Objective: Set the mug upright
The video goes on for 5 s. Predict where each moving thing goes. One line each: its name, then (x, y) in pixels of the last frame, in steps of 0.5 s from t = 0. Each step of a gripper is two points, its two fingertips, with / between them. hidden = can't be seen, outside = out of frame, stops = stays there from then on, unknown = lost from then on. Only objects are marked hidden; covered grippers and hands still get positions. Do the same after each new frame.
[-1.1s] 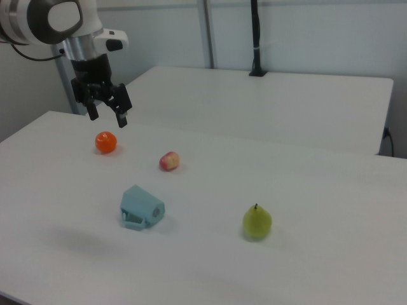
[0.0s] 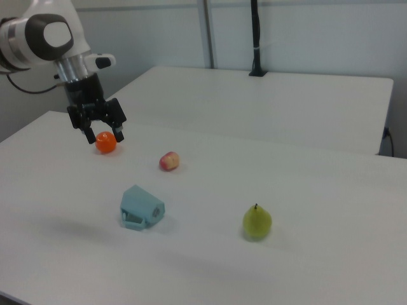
light blue mug: (142, 208) (142, 208) (142, 208) (142, 209) (143, 208) (143, 205) (131, 193) (109, 187) (104, 185) stops
black robot gripper: (92, 142)/(120, 141) (106, 170)/(129, 162) (119, 198)/(138, 184) (130, 209)/(147, 197) (140, 205)/(152, 199) (149, 198)/(153, 197) (138, 190)/(143, 190) (118, 185)/(123, 185) (105, 179)/(121, 180) (97, 165)/(125, 167) (91, 133)/(123, 137)

